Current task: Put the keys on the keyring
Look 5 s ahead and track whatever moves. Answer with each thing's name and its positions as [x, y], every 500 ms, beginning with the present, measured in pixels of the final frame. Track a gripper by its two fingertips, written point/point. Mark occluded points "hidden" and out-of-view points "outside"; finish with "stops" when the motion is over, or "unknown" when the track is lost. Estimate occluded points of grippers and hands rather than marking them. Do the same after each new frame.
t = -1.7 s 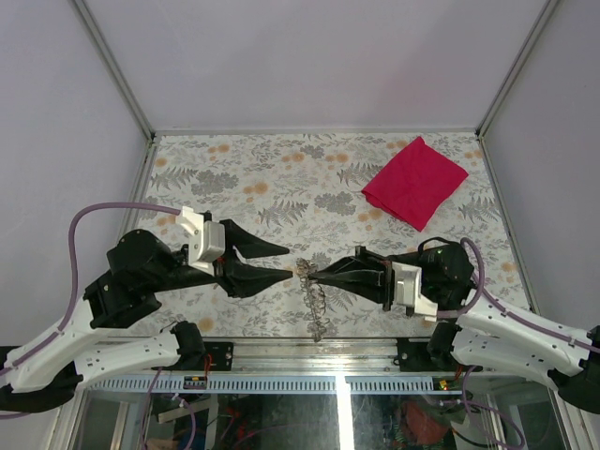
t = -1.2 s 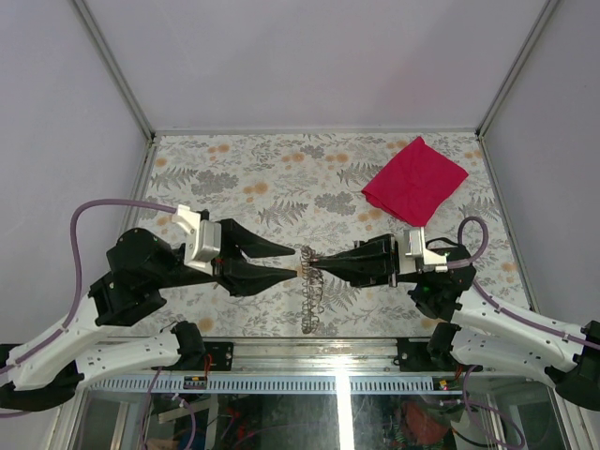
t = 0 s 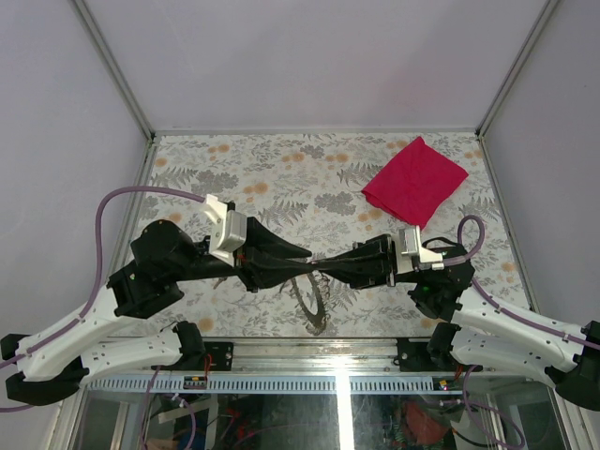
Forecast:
metal disc with keyrings: [311, 293] [307, 294] [304, 295] [302, 296] [302, 297] [306, 298] [306, 299] [309, 305] [313, 311] [313, 310] [308, 298]
robot's left gripper: [314, 255]/[315, 266] [313, 253]/[314, 263] [318, 261]/[318, 262] [313, 264]/[313, 265] [310, 267]/[310, 268] [311, 267]/[311, 268] [308, 267]/[308, 268] [286, 254]/[288, 263] [291, 259]/[292, 267] [290, 265]/[290, 277] [296, 258]/[297, 274]
robot's right gripper: [310, 263]/[310, 263] [310, 263]/[310, 263] [309, 264]/[309, 264] [317, 268]/[317, 259] [309, 269]/[309, 264] [306, 270]/[306, 265] [301, 271]/[301, 271] [308, 284]/[308, 284] [318, 287]/[318, 287] [314, 284]/[314, 284] [313, 270]/[313, 270]

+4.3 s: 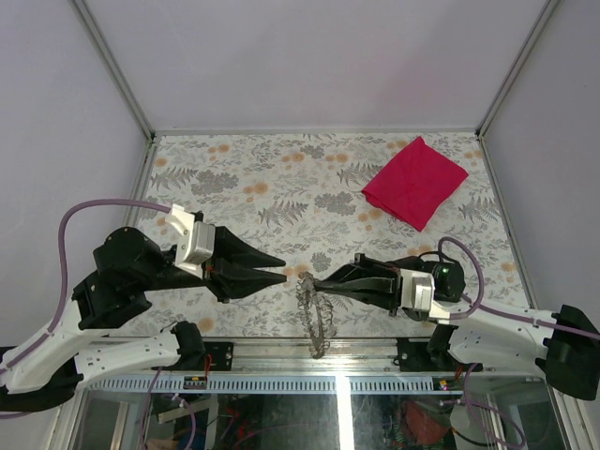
metal disc with keyrings: [315, 314] [310, 302] [305, 292] [305, 287] [306, 284] [309, 288] [309, 290] [299, 291] [297, 292] [302, 293] [302, 294]
robot's left gripper: [290, 265]/[290, 276] [292, 261]/[293, 277] [300, 249]/[302, 265] [314, 248]/[315, 260] [312, 253]/[313, 260] [314, 256]/[315, 257] [311, 262]/[311, 263] [307, 264]/[307, 265] [302, 264]/[302, 265] stops
robot's right gripper: [317, 287]/[317, 287] [315, 275]/[315, 275] [309, 260]/[309, 260] [307, 257]/[307, 257] [309, 257]/[309, 257] [309, 261]/[309, 259] [320, 262]/[321, 254] [309, 269]/[309, 261] [305, 271]/[305, 264] [300, 268]/[300, 262] [298, 269]/[297, 265]

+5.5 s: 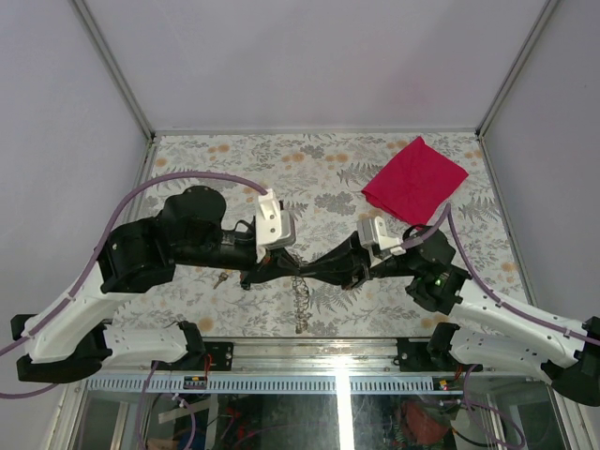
metal disc with keyrings: [301, 295] [319, 313] [326, 317] [328, 317] [323, 307] [319, 291] [318, 287] [319, 286] [321, 285] [318, 286] [314, 289]
robot's left gripper: [299, 266]/[300, 269] [286, 246]/[290, 269] [292, 243]/[298, 267] [289, 245]/[294, 270] [286, 246]/[290, 274] [298, 245]/[300, 263] [317, 242]/[319, 256] [321, 248]/[322, 255] [325, 253]/[325, 254] [324, 255]/[324, 256] [322, 259]/[322, 260]
robot's right gripper: [296, 271]/[296, 271] [317, 291]/[317, 291] [328, 296]/[328, 296] [329, 295]/[329, 295] [323, 279]/[323, 279] [322, 260]/[322, 260] [319, 257]/[319, 257] [321, 256]/[321, 256] [321, 255]/[321, 255] [321, 257]/[321, 256] [317, 261]/[317, 258]

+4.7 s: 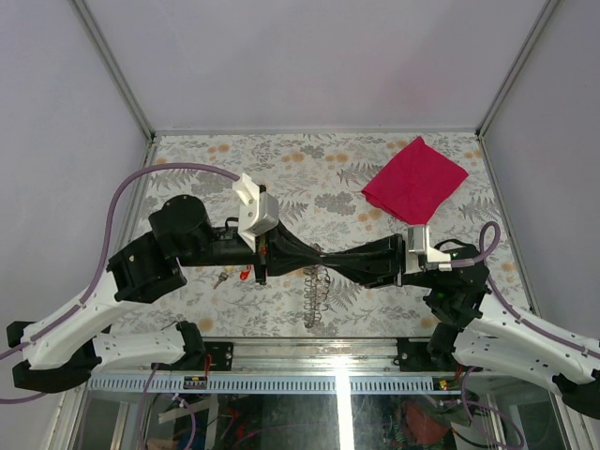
metal disc with keyrings: [315, 286] [314, 291] [310, 294] [309, 297] [309, 292] [312, 293] [309, 295] [310, 293] [319, 293] stops
robot's left gripper: [323, 257]/[324, 258] [320, 263]/[320, 264] [315, 267]/[315, 268] [308, 264]/[309, 269] [305, 251]/[307, 263] [311, 252]/[312, 265] [320, 258]/[320, 264] [322, 262]/[322, 263] [321, 267]/[321, 268] stops
robot's right gripper: [319, 258]/[320, 256] [316, 264]/[316, 262] [310, 269]/[310, 268] [307, 272]/[307, 272] [312, 263]/[312, 263] [317, 263]/[317, 263] [317, 263]/[317, 263] [317, 265]/[317, 263] stops

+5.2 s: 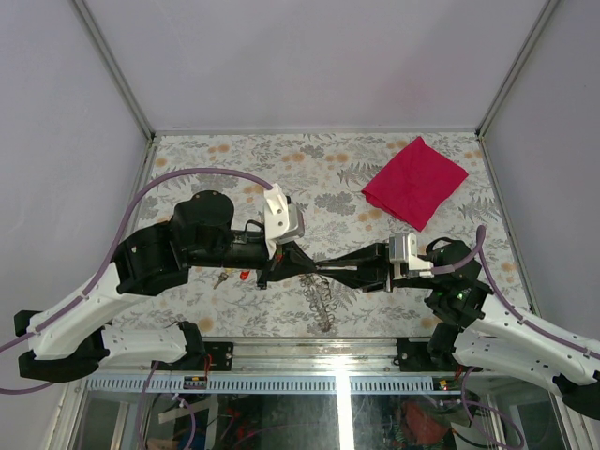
metal disc with keyrings: [318, 294] [317, 294] [320, 300] [321, 298] [317, 294] [312, 290] [314, 289] [323, 286] [335, 301] [334, 309] [320, 288]
robot's left gripper: [317, 267]/[317, 268] [314, 260]/[315, 269] [291, 243]/[298, 266] [294, 241]/[301, 264] [291, 240]/[298, 263] [291, 241]/[298, 264] [299, 240]/[306, 263] [299, 240]/[305, 262] [285, 235]/[294, 258] [281, 238]/[289, 262] [302, 236]/[308, 263]
robot's right gripper: [316, 269]/[316, 264] [316, 267]/[316, 267] [325, 275]/[325, 275] [328, 265]/[328, 265] [323, 252]/[323, 252] [319, 258]/[319, 258] [319, 265]/[319, 265] [324, 260]/[324, 260] [343, 270]/[343, 270] [336, 285]/[336, 285] [327, 259]/[327, 259]

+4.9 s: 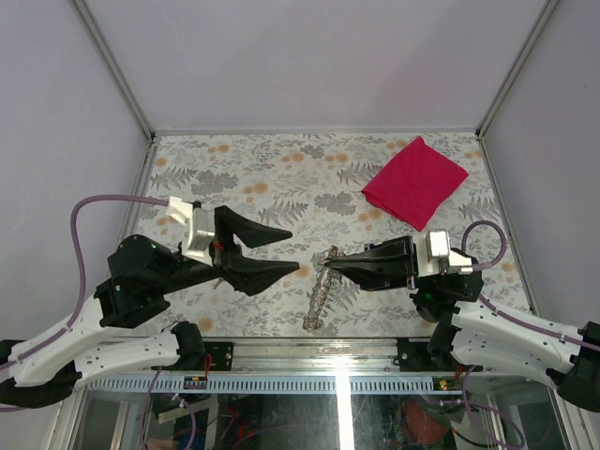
metal disc with keyrings: [322, 288] [321, 288] [325, 288] [326, 289] [321, 296] [319, 302] [315, 306] [312, 308] [311, 308] [316, 303] [322, 298]
robot's left gripper: [296, 236]/[302, 263] [316, 244]/[319, 263] [323, 255]/[324, 260] [323, 257]/[324, 258] [318, 269]/[318, 270] [313, 277]/[313, 278] [311, 284]/[311, 285] [310, 285]/[310, 286] [309, 284]/[310, 285] [297, 263]/[303, 284] [284, 261]/[304, 280]
robot's right gripper: [328, 260]/[328, 260] [324, 258]/[324, 258] [324, 255]/[324, 255] [331, 263]/[332, 247] [331, 274]/[334, 257] [327, 276]/[329, 266] [314, 286]/[314, 276] [313, 286]/[313, 275] [310, 283]/[310, 282] [317, 275]/[317, 275] [334, 281]/[334, 281]

